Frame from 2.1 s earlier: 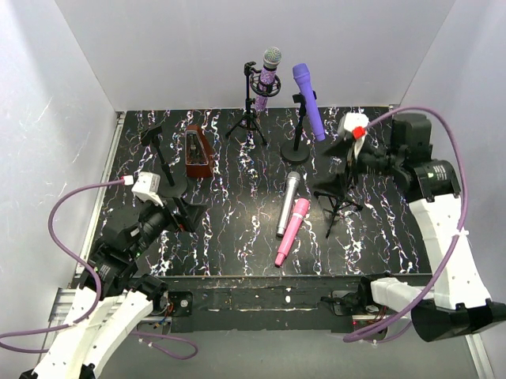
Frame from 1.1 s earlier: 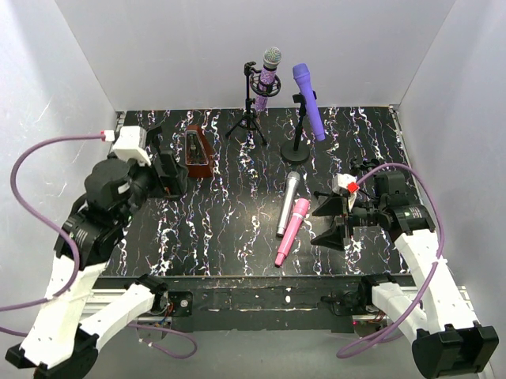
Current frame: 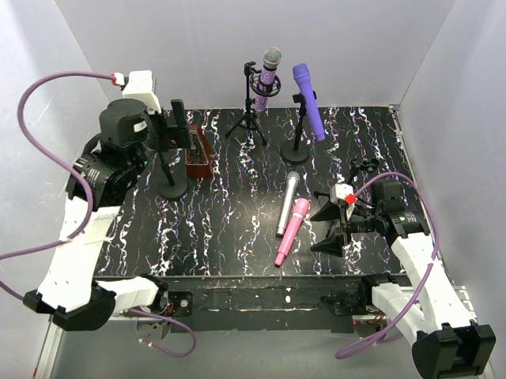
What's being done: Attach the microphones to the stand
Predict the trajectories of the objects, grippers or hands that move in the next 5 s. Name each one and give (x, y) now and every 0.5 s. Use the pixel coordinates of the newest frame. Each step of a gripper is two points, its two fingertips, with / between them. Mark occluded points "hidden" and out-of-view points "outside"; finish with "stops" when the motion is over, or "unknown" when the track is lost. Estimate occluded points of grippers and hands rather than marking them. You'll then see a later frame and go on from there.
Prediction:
black round-base microphone stand: (166, 168) (166, 168) (166, 168) (166, 168) (166, 168) (168, 169) (206, 182) (260, 206) stops
silver microphone: (288, 203) (288, 203) (288, 203) (288, 203) (288, 203) (288, 203) (288, 203) (294, 204) (301, 207) stops
pink microphone: (292, 231) (292, 231) (292, 231) (292, 231) (292, 231) (292, 231) (292, 231) (302, 234) (314, 238) stops
robot's left gripper: (149, 127)/(187, 125) (134, 133)/(171, 131) (127, 127)/(152, 123) (135, 132)/(161, 129) (144, 141)/(153, 140) (147, 144)/(153, 144) (178, 153)/(183, 153) (247, 172)/(251, 174) (253, 170)/(259, 175) (235, 158)/(260, 177) (195, 185)/(224, 197)

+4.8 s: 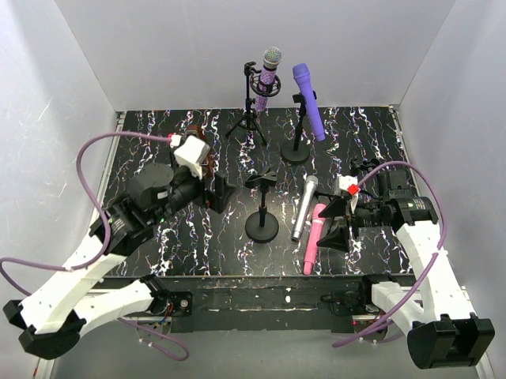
silver microphone: (304, 208) (304, 208) (304, 208) (304, 208) (297, 204) (288, 203) (287, 187) (287, 147) (276, 136) (270, 136) (243, 144)
robot's left gripper: (207, 170)/(236, 186) (187, 197)/(216, 206) (182, 199)/(212, 205) (179, 202)/(209, 208) (178, 202)/(208, 208) (176, 202)/(206, 208) (184, 198)/(211, 203) (209, 175)/(232, 181) (246, 141)/(268, 141) (259, 124)/(274, 121) (269, 125)/(275, 124)
robot's right gripper: (316, 242)/(317, 216) (297, 233)/(303, 215) (284, 213)/(302, 205) (290, 212)/(310, 208) (289, 212)/(304, 209) (284, 212)/(293, 211) (286, 193)/(293, 191) (287, 159)/(294, 156) (278, 138)/(281, 132) (275, 152)/(277, 146) (276, 159)/(276, 152)

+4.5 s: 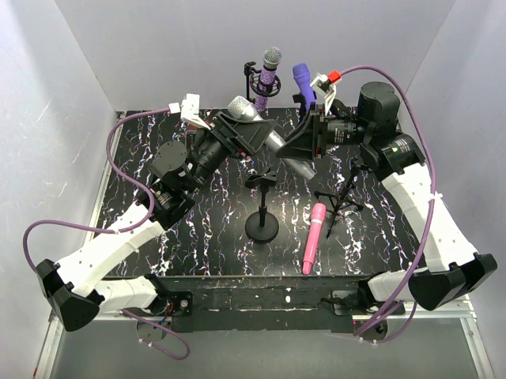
silver microphone: (270, 137) (241, 144) (213, 152) (186, 165) (200, 196) (214, 203) (226, 196) (228, 189) (235, 178) (248, 175) (251, 178)
robot's left gripper: (259, 123)/(274, 120) (270, 125)/(275, 125) (248, 121)/(253, 124) (196, 147)/(202, 156) (208, 182)/(216, 191) (222, 191)/(230, 198) (237, 183)/(245, 191) (235, 175)/(243, 184) (243, 162)/(251, 172) (259, 159)/(266, 169) (262, 166)/(270, 174)
robot's right gripper: (275, 152)/(277, 146) (276, 159)/(276, 152) (299, 183)/(294, 155) (309, 209)/(303, 175) (308, 221)/(300, 188) (302, 215)/(295, 186) (283, 194)/(276, 168) (267, 190)/(259, 166) (266, 185)/(263, 177) stops

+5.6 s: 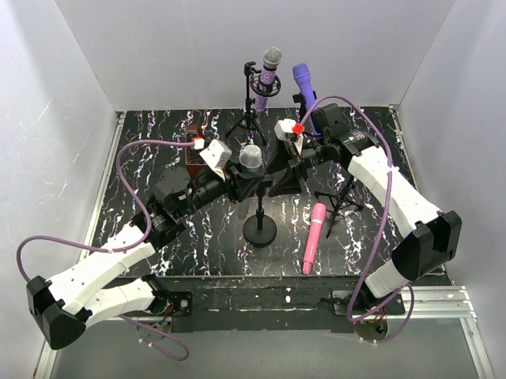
black round-base microphone stand: (260, 213) (260, 213) (259, 213) (259, 213) (265, 214) (270, 215) (270, 215) (270, 215) (270, 214) (270, 208) (263, 165)
silver microphone: (247, 181) (247, 180) (249, 178) (249, 179) (255, 178) (260, 175) (259, 175) (259, 175) (258, 173) (250, 160) (245, 114)
robot's left gripper: (255, 165)/(263, 174) (257, 164)/(264, 173) (257, 163)/(265, 171) (257, 164)/(264, 172) (236, 154)/(260, 176) (222, 169)/(245, 193) (225, 184)/(246, 210) (219, 201)/(239, 225) (207, 204)/(228, 224) stops
robot's right gripper: (267, 194)/(261, 176) (264, 189)/(257, 172) (263, 186)/(260, 178) (265, 193)/(258, 175) (277, 196)/(271, 173) (287, 199)/(283, 175) (290, 203)/(287, 179) (282, 212)/(280, 192) (268, 209)/(267, 198) (262, 195)/(262, 194) (255, 149)/(256, 148)

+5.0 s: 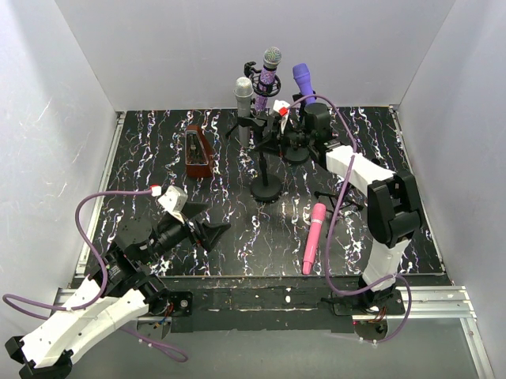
silver microphone: (244, 111) (252, 116) (257, 120) stops
robot's left gripper: (208, 204)/(230, 222) (209, 204)/(231, 221) (206, 208)/(228, 225) (202, 208)/(225, 223) (207, 208)/(229, 220) (219, 211)/(241, 219) (232, 213)/(252, 220) (242, 220)/(260, 224) (252, 227)/(269, 233) (262, 237)/(280, 246) (271, 243)/(290, 255)
robot's right gripper: (255, 147)/(255, 146) (258, 154)/(259, 150) (268, 168)/(274, 150) (289, 199)/(292, 176) (318, 219)/(321, 189) (324, 214)/(330, 189) stops

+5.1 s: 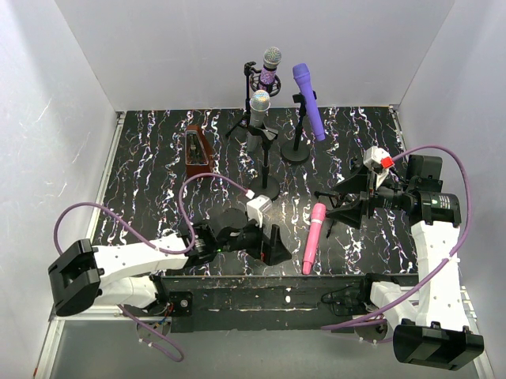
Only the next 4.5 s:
pink microphone: (314, 238) (314, 238) (314, 238) (313, 238) (313, 238) (313, 238) (313, 238) (301, 241) (294, 232) (299, 212)
robot's left gripper: (272, 244)/(291, 255) (281, 250)/(301, 265) (288, 257)/(308, 272) (293, 259)/(315, 275) (288, 253)/(312, 269) (290, 247)/(316, 262) (304, 244)/(317, 252) (293, 248)/(301, 253) (276, 242)/(283, 248) (284, 227)/(291, 235)

